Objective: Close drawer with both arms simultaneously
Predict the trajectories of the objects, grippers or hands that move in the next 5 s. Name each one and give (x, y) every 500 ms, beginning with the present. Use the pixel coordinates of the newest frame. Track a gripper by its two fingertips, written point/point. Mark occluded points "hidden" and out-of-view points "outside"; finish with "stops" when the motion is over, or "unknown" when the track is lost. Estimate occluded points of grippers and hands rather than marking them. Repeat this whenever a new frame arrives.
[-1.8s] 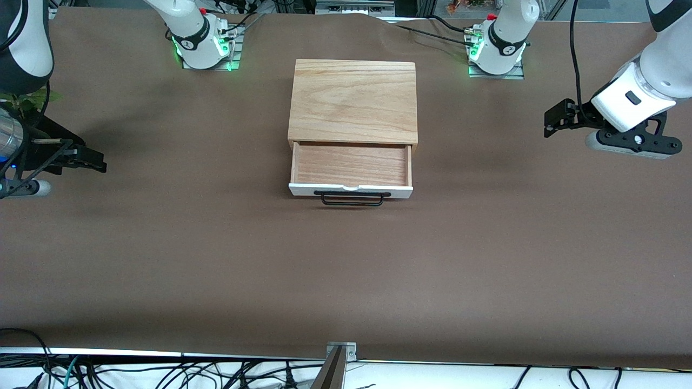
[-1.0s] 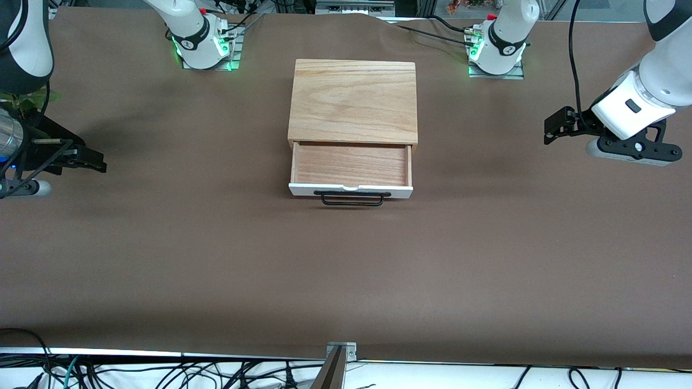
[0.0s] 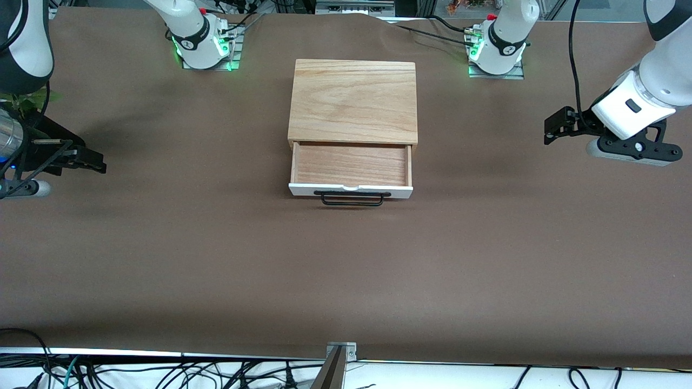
robot's left gripper: (546, 141)/(589, 147) (546, 141)/(589, 147) (546, 141)/(589, 147) (546, 141)/(589, 147) (547, 141)/(589, 147) (547, 141)/(590, 148) (523, 150)/(563, 158) (467, 186)/(500, 195) (403, 200)/(435, 205) (397, 213)/(427, 217) (390, 203)/(420, 207)
robot's right gripper: (63, 172)/(103, 170) (63, 172)/(103, 170) (63, 172)/(103, 170) (63, 172)/(103, 170) (63, 174)/(104, 172) (89, 188)/(127, 185) (138, 210)/(174, 203) (193, 228)/(225, 218) (252, 223)/(282, 214) (280, 219)/(308, 210) (305, 204)/(333, 193)

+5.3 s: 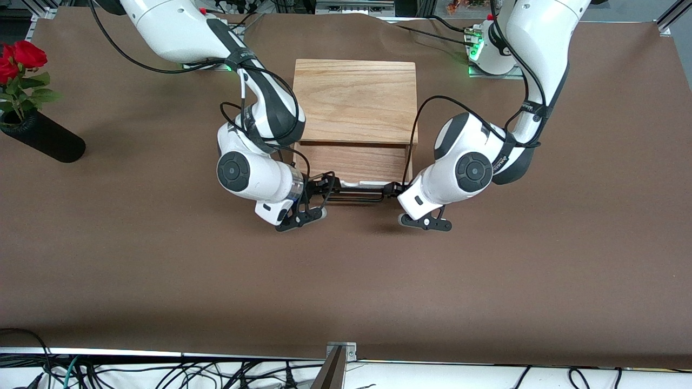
white-fronted wooden drawer: (351, 165) (351, 155) (352, 141) (353, 137) (353, 132) stops
robot's left gripper: (389, 195)/(418, 200) (387, 183)/(416, 187) (389, 166)/(418, 171) (391, 157)/(420, 162) (394, 157)/(423, 161) (433, 188)/(466, 191) (497, 193)/(536, 196) (561, 171)/(603, 170) (555, 161)/(598, 162) stops
robot's right gripper: (309, 200)/(337, 189) (313, 188)/(340, 178) (312, 172)/(339, 162) (312, 161)/(338, 150) (311, 157)/(337, 146) (309, 166)/(337, 154) (275, 196)/(304, 186) (246, 214)/(277, 202) (161, 237)/(196, 227) (95, 224)/(137, 217) (53, 192)/(99, 187)

